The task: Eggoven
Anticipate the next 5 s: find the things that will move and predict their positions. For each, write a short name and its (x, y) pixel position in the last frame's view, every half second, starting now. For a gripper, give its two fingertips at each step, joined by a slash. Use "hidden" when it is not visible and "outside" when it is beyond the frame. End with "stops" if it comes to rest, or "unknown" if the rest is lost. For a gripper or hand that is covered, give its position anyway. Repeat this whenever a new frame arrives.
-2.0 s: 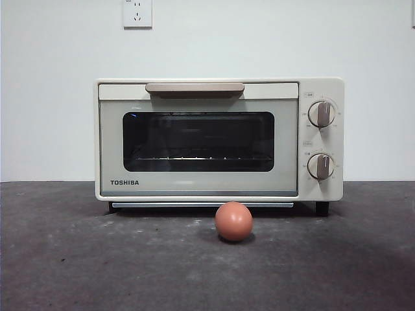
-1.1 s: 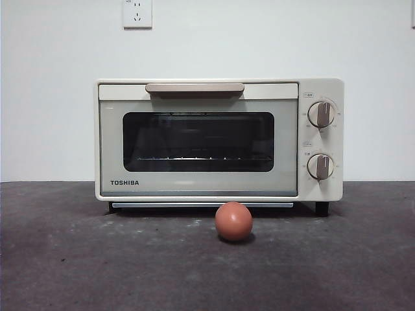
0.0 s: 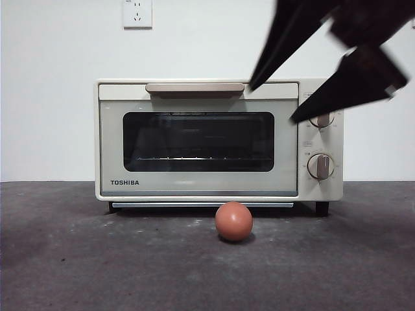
brown egg: (233, 222) (233, 222) (233, 222) (236, 214) (291, 74) (335, 11) (355, 1) (359, 1) (358, 1) (347, 3) (279, 39)
oven door with glass window: (198, 139) (198, 139) (198, 139) (198, 139) (198, 139) (198, 139) (198, 139) (198, 139) (197, 141) (193, 169) (190, 214)
left gripper: outside outside outside outside (94, 25)/(97, 20) (132, 48)/(136, 43) (164, 74)/(167, 70) (182, 87)/(185, 83) (208, 96)/(212, 91) (208, 119)/(213, 113) (131, 2)/(135, 0)
right gripper: (251, 89)/(292, 121) (204, 184)/(250, 195) (208, 225)/(254, 230) (214, 222)/(251, 225) (266, 80)/(308, 89) (308, 13)/(355, 24) (332, 1)/(380, 11) (335, 1)/(383, 12) (336, 1)/(383, 11) (324, 3)/(371, 11) (255, 43)/(295, 56)

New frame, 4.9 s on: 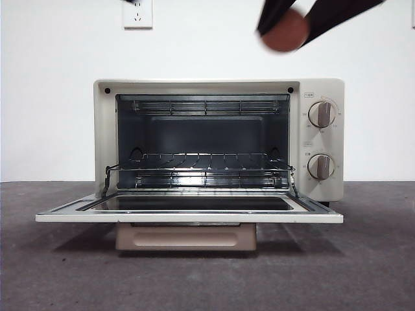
brown egg: (284, 29) (243, 112) (234, 144) (234, 152) (235, 152) (235, 152) (235, 152) (235, 152) (235, 152) (237, 148) (234, 141)
oven door with glass window: (190, 214) (190, 214) (190, 214) (190, 214) (190, 214) (190, 214) (190, 214) (190, 214) (190, 214) (192, 198) (197, 149)
left gripper: (131, 2)/(135, 0) outside outside outside outside outside (11, 17)/(16, 12) (33, 136)/(37, 131) (56, 223)/(61, 217) (74, 219)/(78, 213) (98, 152)/(100, 148)
right gripper: (259, 32)/(300, 47) (224, 116)/(258, 121) (216, 149)/(247, 152) (214, 160)/(246, 164) (211, 162)/(248, 167) (213, 152)/(250, 159) (244, 53)/(284, 70) outside outside outside outside

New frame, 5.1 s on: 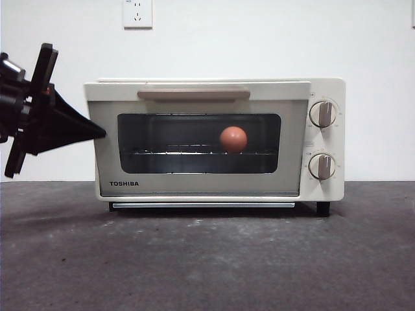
left gripper: (104, 136)/(105, 132) (106, 111)/(108, 108) (73, 80)/(76, 76) (25, 50)/(28, 45) (2, 38)/(5, 33) (1, 39)/(3, 34) (1, 39)/(3, 33) outside outside outside outside
right gripper: outside outside outside (348, 48)/(351, 54) (358, 54)/(361, 60) (365, 58)/(367, 65) stops

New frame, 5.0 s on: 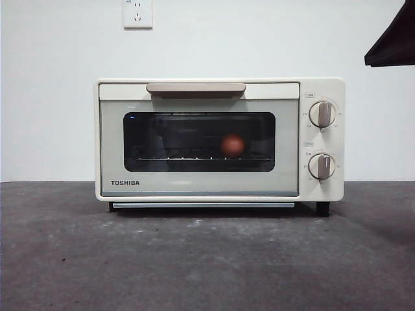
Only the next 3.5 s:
right gripper: (364, 58)/(367, 65) (373, 50)/(375, 56) outside outside outside outside outside outside

